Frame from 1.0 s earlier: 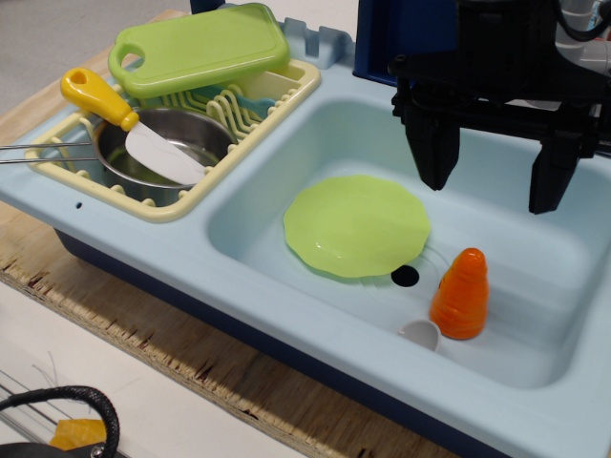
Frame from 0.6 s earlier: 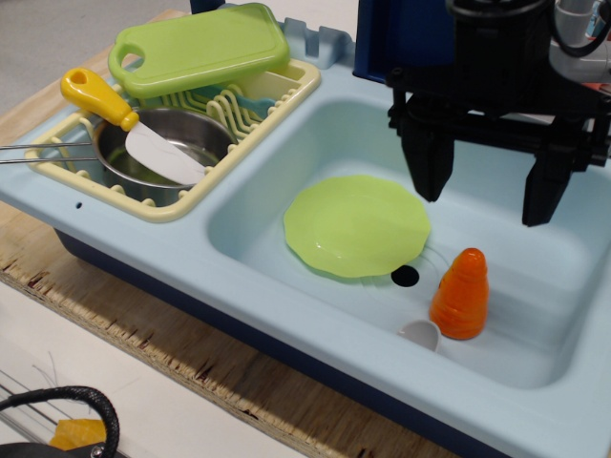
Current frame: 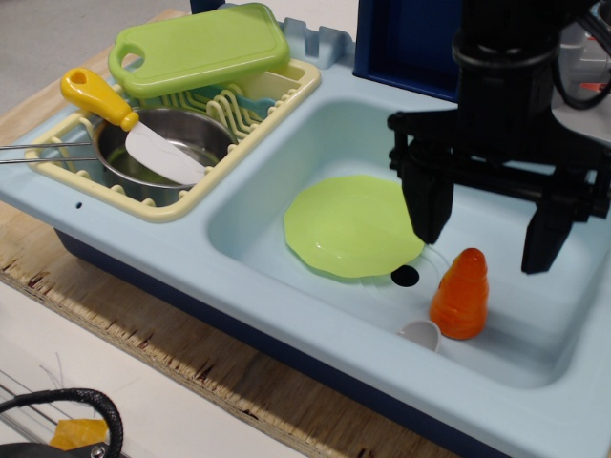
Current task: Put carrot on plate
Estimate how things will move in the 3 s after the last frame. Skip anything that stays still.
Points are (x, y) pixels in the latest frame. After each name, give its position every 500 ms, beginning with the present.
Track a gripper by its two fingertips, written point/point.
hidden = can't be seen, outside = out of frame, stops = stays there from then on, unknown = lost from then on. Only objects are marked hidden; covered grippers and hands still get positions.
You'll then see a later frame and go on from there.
orange toy carrot: (461, 298) (462, 298) (467, 301) (507, 215) (548, 129) (491, 124) (434, 120)
black robot gripper: (429, 241)/(533, 272) (428, 286)/(521, 316) (432, 302)/(495, 324) (470, 216)/(536, 238) (508, 131)/(577, 151) (453, 128)/(516, 144) (397, 126)/(454, 136)

